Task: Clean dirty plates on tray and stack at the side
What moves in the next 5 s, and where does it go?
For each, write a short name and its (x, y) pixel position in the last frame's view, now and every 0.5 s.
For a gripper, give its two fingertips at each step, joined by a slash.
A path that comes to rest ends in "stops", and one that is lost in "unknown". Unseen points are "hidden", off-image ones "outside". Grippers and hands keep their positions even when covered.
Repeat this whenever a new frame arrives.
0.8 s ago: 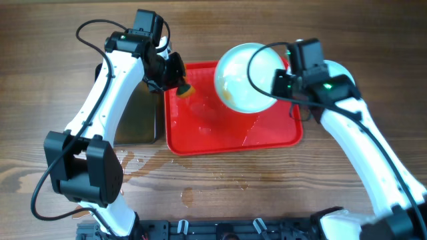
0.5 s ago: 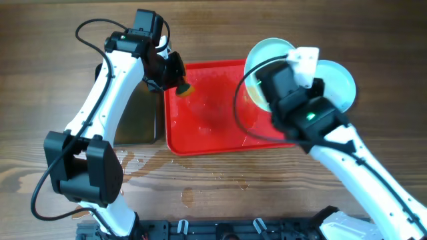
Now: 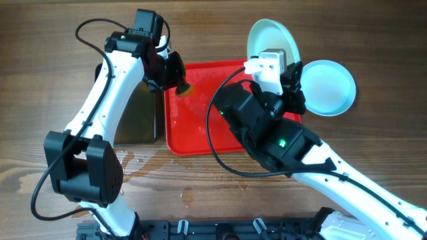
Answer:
light blue plate: (274, 55) (331, 71) (325, 86) stops
green and orange sponge: (184, 89) (184, 89) (181, 91) (135, 112) stops
robot's left gripper: (182, 82)/(182, 82) (182, 82)/(182, 82) (180, 83)/(180, 83) (133, 105)/(133, 105) (106, 95)/(138, 80) (98, 83)/(132, 65) (99, 83)/(133, 66) (99, 83)/(133, 66) (83, 77)/(118, 56) (95, 125)/(123, 115) (96, 134)/(123, 121)
robot's right gripper: (298, 64)/(298, 64) (362, 85)/(362, 85) (335, 97)/(345, 105) (317, 71)/(343, 82) (320, 77)/(350, 88) (338, 107)/(379, 113) (299, 117)/(335, 112) (298, 123)/(332, 121) stops

